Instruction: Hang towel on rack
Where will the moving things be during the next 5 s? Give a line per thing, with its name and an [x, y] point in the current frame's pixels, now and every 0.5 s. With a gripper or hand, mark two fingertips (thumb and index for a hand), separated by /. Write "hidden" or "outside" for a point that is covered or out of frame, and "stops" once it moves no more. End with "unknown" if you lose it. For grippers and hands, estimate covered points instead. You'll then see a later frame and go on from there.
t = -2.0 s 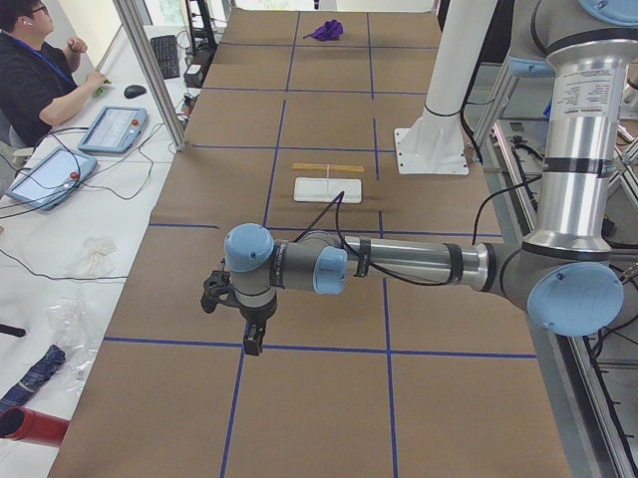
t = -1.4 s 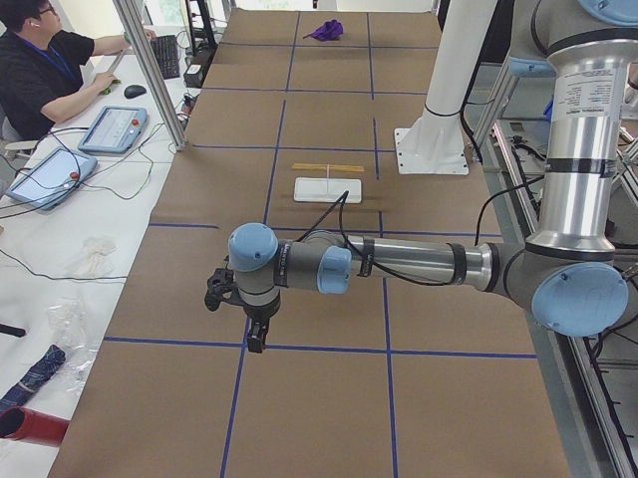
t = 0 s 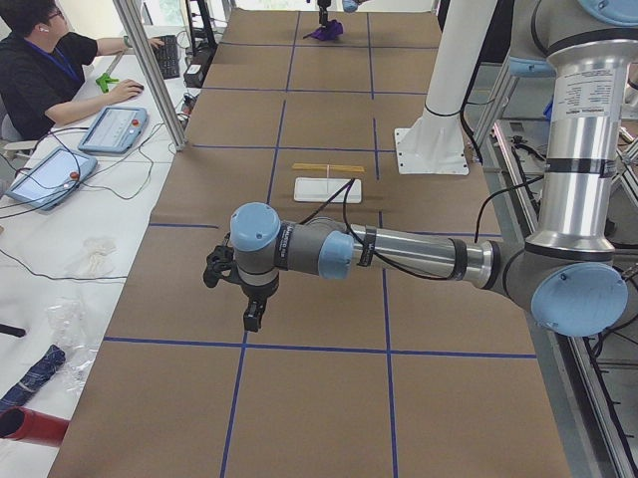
purple towel: [326, 31] [328, 31] [326, 29] [314, 22] [290, 24] [282, 44] [297, 76] [308, 92] [317, 95] stops
robot's left gripper: [256, 323]/[268, 289] [256, 319]/[268, 286] [257, 319]/[268, 285] [250, 308]/[262, 275] [227, 270]/[244, 241] [230, 207]/[241, 178] [253, 147]/[256, 118] [277, 119]/[277, 91] [284, 100]/[284, 74] [287, 97]/[288, 71] [291, 101]/[292, 76]
robot's right gripper: [331, 39]/[329, 31] [338, 40]/[337, 33] [337, 39]/[336, 36] [325, 29]/[324, 28] [292, 26]/[291, 25] [276, 50]/[275, 50] [300, 87]/[299, 86] [314, 101]/[313, 100] [318, 103]/[316, 103] stops

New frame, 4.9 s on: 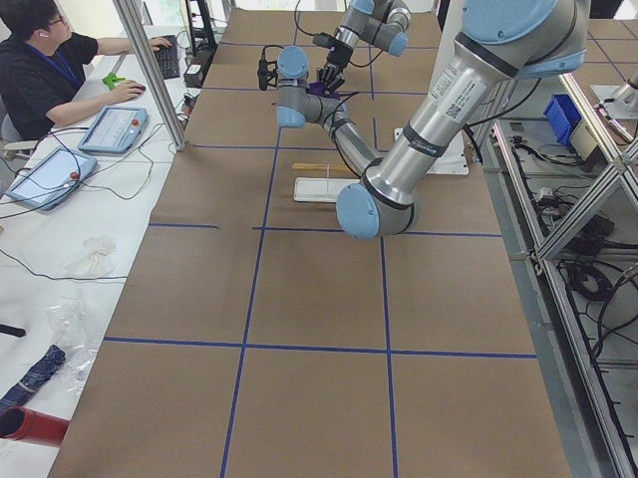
purple towel: [320, 95] [321, 94] [322, 94] [322, 94] [321, 95] [314, 116] [312, 124] [317, 112] [318, 123] [318, 144] [318, 163]
reacher stick with green claw: [114, 74] [114, 74] [114, 74] [114, 74] [114, 73] [114, 70] [97, 59] [53, 38] [42, 40] [45, 51] [49, 62]
person's left hand: [158, 49]/[171, 43] [158, 49]/[171, 43] [158, 49]/[171, 43] [157, 50]/[168, 47] [153, 52]/[162, 52] [132, 59]/[140, 60] [100, 52]/[104, 51] [53, 22]/[47, 18] [36, 24]/[32, 22] [31, 41]/[35, 41] [30, 56]/[39, 59]
person's right hand: [132, 83]/[144, 87] [132, 83]/[144, 87] [132, 83]/[144, 87] [132, 83]/[144, 87] [131, 82]/[143, 86] [125, 80]/[136, 83] [103, 74]/[114, 77] [56, 61]/[68, 67] outside outside outside
robot's left gripper: [291, 100]/[291, 75] [293, 102]/[294, 78] [295, 93]/[295, 87] [294, 91]/[294, 90] [293, 91]/[293, 90] [290, 87]/[290, 87] [291, 74]/[291, 74] [303, 69]/[303, 69] [316, 81]/[316, 81] [314, 121]/[314, 121] [303, 159]/[303, 158]
robot's right gripper: [320, 101]/[319, 101] [320, 101]/[319, 100] [320, 100]/[319, 99] [321, 99]/[320, 98] [326, 99]/[319, 96] [339, 87]/[325, 79] [323, 54]/[314, 44] [312, 27]/[307, 14] [310, 14]/[305, 2] [307, 8]/outside [303, 5]/outside

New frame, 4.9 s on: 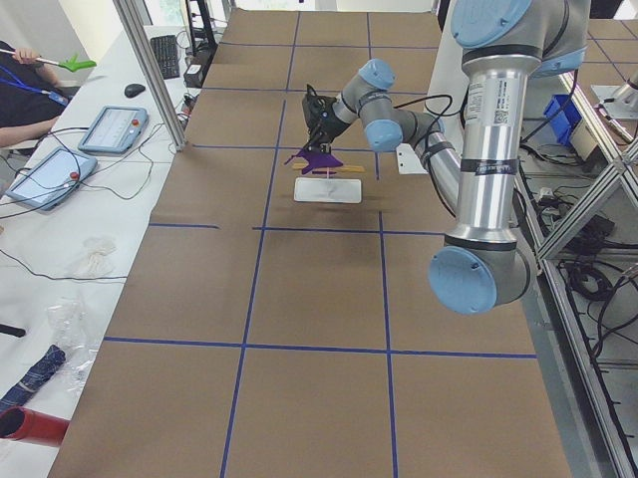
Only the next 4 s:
purple towel: [318, 160] [317, 176] [317, 187] stops
reacher stick with green claw: [48, 61] [52, 69] [55, 75] stops
person's left hand: [28, 54]/[37, 57] [39, 63]/[47, 67] [47, 70]/[55, 74] [50, 72]/[58, 76] stops
robot's left gripper: [305, 152]/[305, 152] [300, 176]/[300, 175] [301, 199]/[303, 180] [285, 240]/[294, 216] [276, 298]/[287, 271] [283, 344]/[292, 310] stops
robot's right gripper: [304, 5]/outside [301, 4]/outside outside [315, 8]/[311, 1] [314, 14]/[312, 7] stops

